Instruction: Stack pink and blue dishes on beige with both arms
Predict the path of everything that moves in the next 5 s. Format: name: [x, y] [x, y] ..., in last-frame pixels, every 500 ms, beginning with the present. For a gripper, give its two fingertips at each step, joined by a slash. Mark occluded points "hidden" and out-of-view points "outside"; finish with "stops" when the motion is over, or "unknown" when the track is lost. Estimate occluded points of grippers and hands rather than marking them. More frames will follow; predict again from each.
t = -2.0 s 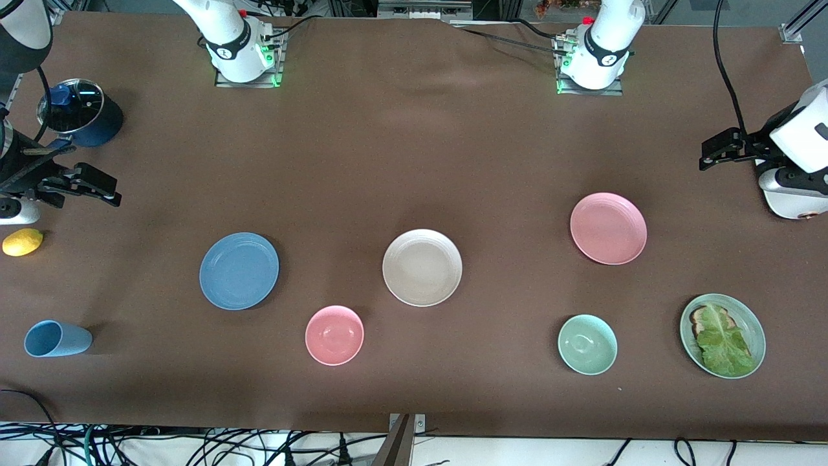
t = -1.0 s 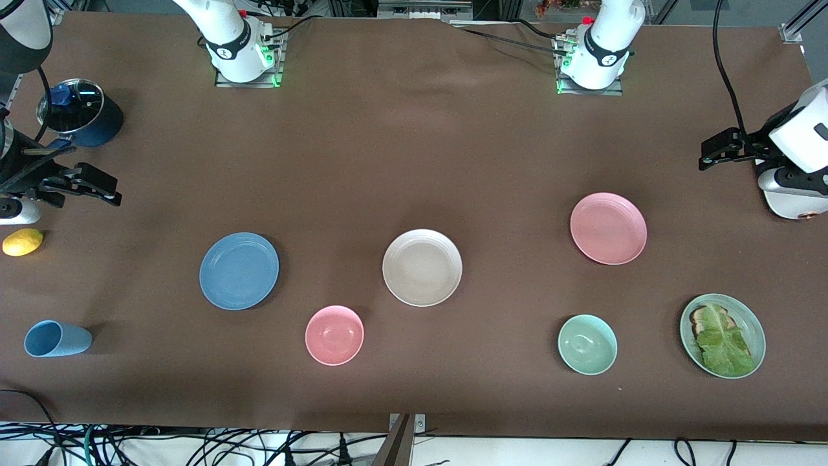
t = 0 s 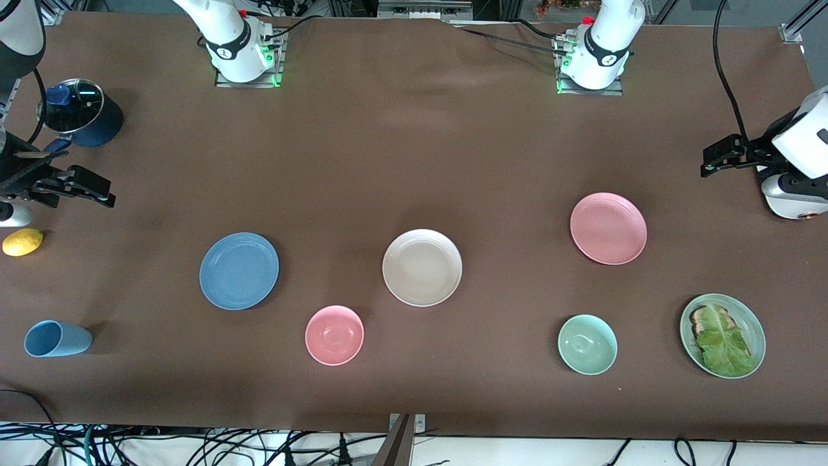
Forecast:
robot's left gripper: [704, 171]/[758, 177] [704, 171]/[758, 177] [703, 170]/[757, 176] [702, 170]/[756, 175] [698, 167]/[752, 174] [698, 165]/[751, 171] [697, 164]/[750, 171] [698, 164]/[751, 170] [696, 165]/[748, 171] [678, 180]/[725, 186] [669, 211]/[710, 214]

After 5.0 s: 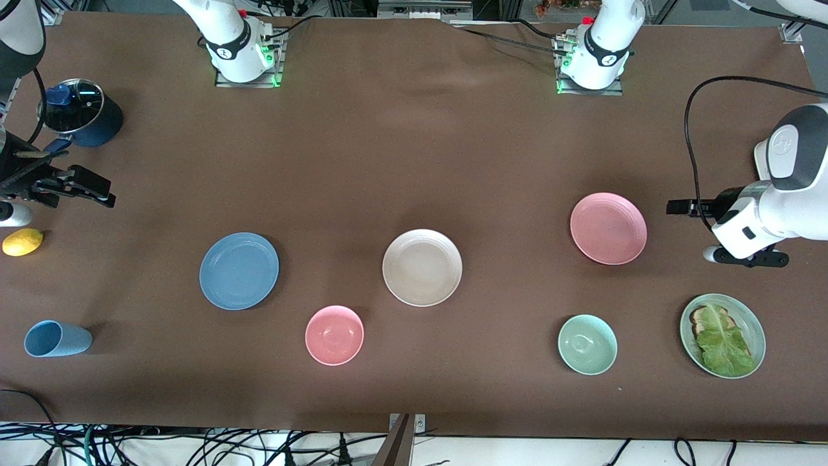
pink plate: [608, 228] [608, 228] [608, 228] [608, 228] [608, 228] [610, 228] [606, 230] [576, 231] [538, 233] [485, 238] [445, 247]
robot's left gripper: [670, 209]/[712, 212] [648, 219]/[686, 221] [629, 223]/[663, 225] [628, 220]/[662, 223] [629, 224]/[660, 228] [640, 228]/[648, 229] [645, 229]/[648, 229] [636, 229]/[638, 230] [583, 229]/[585, 229] [521, 229]/[523, 229] [477, 237]/[479, 237]
robot's right gripper: [59, 203]/[111, 202] [59, 203]/[111, 202] [59, 203]/[111, 202] [59, 203]/[111, 202] [59, 203]/[111, 202] [59, 204]/[111, 204] [55, 207]/[106, 207] [44, 209]/[94, 211] [70, 215]/[118, 216] [87, 211]/[135, 209] [99, 205]/[147, 202]

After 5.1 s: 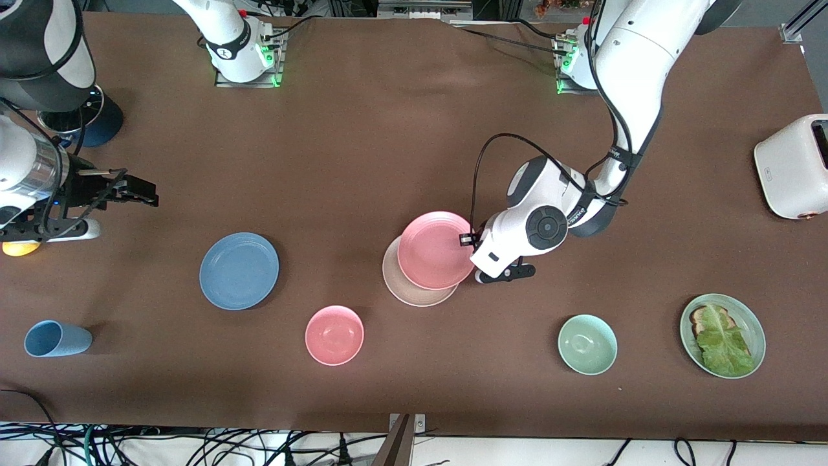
pink plate: [437, 250] [436, 267] stops
blue plate: [239, 271] [239, 271] [239, 271] [239, 271] [239, 271] [239, 271] [239, 271] [241, 269] [253, 272] [289, 267] [358, 253]
robot's left gripper: [473, 239]/[475, 239] [471, 254]/[473, 253] [466, 260]/[474, 258] [467, 268]/[497, 260] [497, 262]/[531, 253] [548, 255]/[584, 249] [606, 245]/[644, 242] [637, 235]/[678, 236] [668, 206]/[713, 210] [685, 182]/[731, 187] [695, 175]/[747, 182]
robot's right gripper: [107, 205]/[154, 202] [108, 215]/[153, 215] [145, 237]/[184, 236] [172, 253]/[207, 252] [181, 262]/[214, 261] [188, 264]/[218, 264] [199, 266]/[211, 265] [203, 268]/[206, 268] [200, 275]/[202, 275] [242, 270]/[244, 270] [316, 248]/[318, 248]

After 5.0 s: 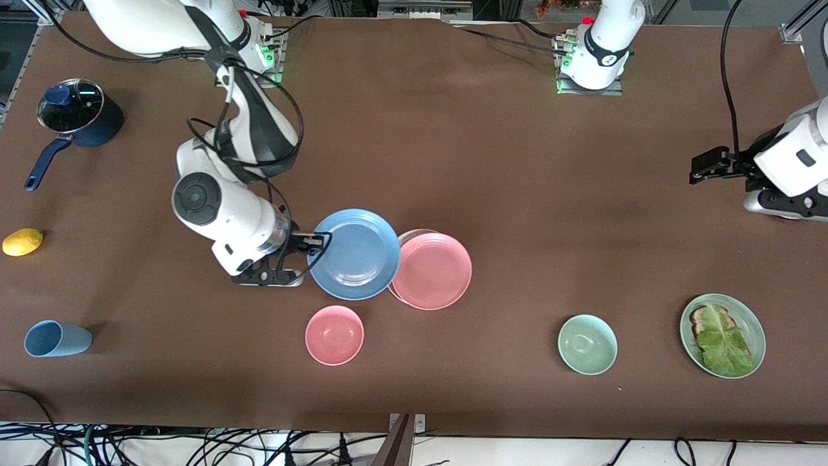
blue plate: [353, 254] [414, 244] [430, 249] [432, 258] [431, 267] [428, 269] [422, 265] stops
robot's left gripper: [693, 178]/[745, 184] [696, 153]/[750, 161] [703, 158]/[758, 164] stops
robot's right gripper: [310, 250]/[312, 250] [369, 237]/[371, 237] [388, 240]/[390, 240] [392, 250]/[394, 250] [391, 258]/[392, 259] [383, 260]/[402, 262] [382, 262]/[404, 264] [352, 268]/[386, 273] [274, 271]/[314, 276] [173, 245]/[217, 249] [122, 188]/[171, 190]

